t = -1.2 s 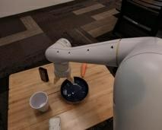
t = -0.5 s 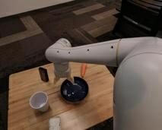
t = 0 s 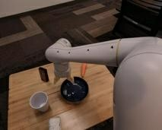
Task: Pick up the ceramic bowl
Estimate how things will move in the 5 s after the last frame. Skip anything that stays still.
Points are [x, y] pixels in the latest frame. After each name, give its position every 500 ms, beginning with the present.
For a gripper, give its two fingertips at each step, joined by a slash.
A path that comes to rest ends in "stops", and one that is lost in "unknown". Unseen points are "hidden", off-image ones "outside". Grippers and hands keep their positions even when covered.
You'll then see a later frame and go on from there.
robot's right gripper: [57, 86]/[73, 84] [57, 86]/[73, 84] [57, 86]/[73, 84] [57, 86]/[73, 84] [57, 86]/[73, 84] [57, 86]/[73, 84] [57, 85]/[73, 84] [57, 86]/[73, 85] [56, 87]/[71, 85] [54, 90]/[68, 88] [56, 92]/[70, 90]

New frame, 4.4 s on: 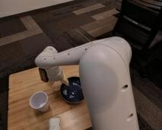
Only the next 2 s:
dark blue ceramic bowl: [74, 90] [74, 90] [74, 90] [75, 86] [76, 82]
robot's right gripper: [54, 90]/[68, 87] [56, 92]/[69, 90] [61, 92]/[66, 91] [64, 86]/[65, 86] [65, 76]/[66, 76]

